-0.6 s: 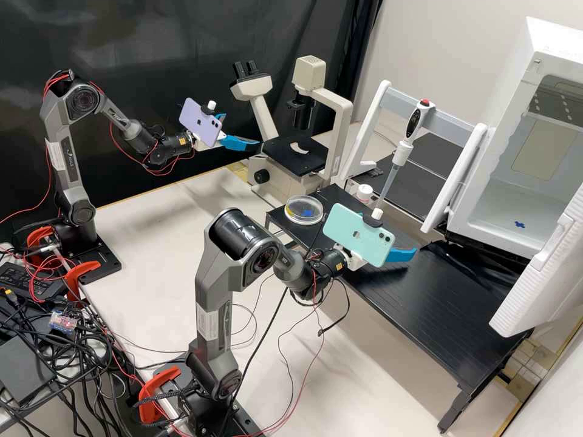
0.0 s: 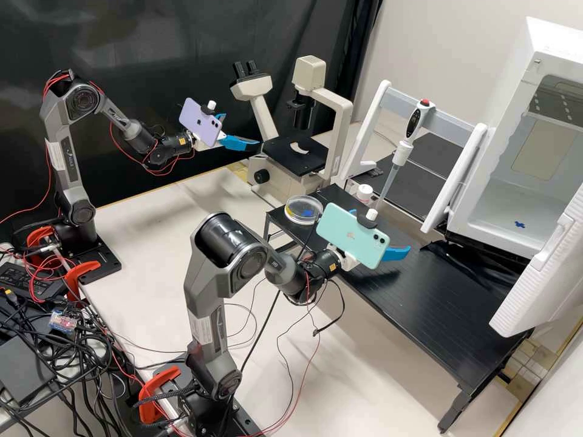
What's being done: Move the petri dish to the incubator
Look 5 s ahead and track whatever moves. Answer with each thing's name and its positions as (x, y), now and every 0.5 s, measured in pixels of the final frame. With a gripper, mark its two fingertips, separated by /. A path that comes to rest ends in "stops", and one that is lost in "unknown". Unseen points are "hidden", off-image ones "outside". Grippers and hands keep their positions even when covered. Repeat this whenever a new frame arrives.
clear petri dish: (303, 209) (303, 209) (303, 209) (303, 209) (303, 209) (304, 210) (308, 211) (356, 223) (426, 238) (471, 229) (517, 220)
robot's right gripper: (409, 250)/(359, 213) (356, 210)/(299, 188) (328, 211)/(272, 198) (320, 213)/(290, 204) (321, 212)/(291, 202) (324, 212)/(294, 202) (325, 213)/(295, 202) (368, 235)/(337, 218) (455, 252)/(424, 227) (532, 256)/(502, 227) (550, 230)/(519, 205)

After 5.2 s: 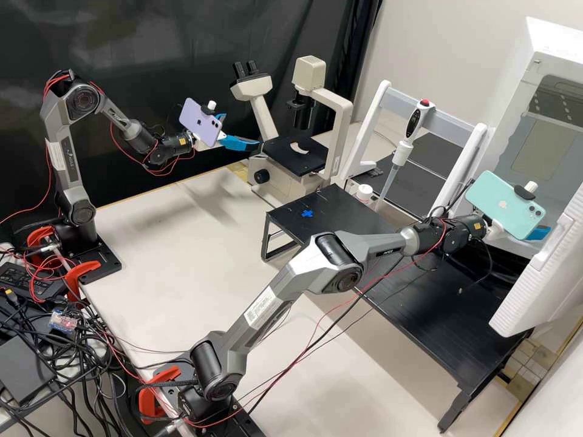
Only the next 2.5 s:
robot's right gripper: (551, 227)/(521, 203) (561, 244)/(508, 202) (551, 250)/(498, 210) (553, 264)/(500, 218) (521, 257)/(466, 208) (434, 234)/(376, 191)

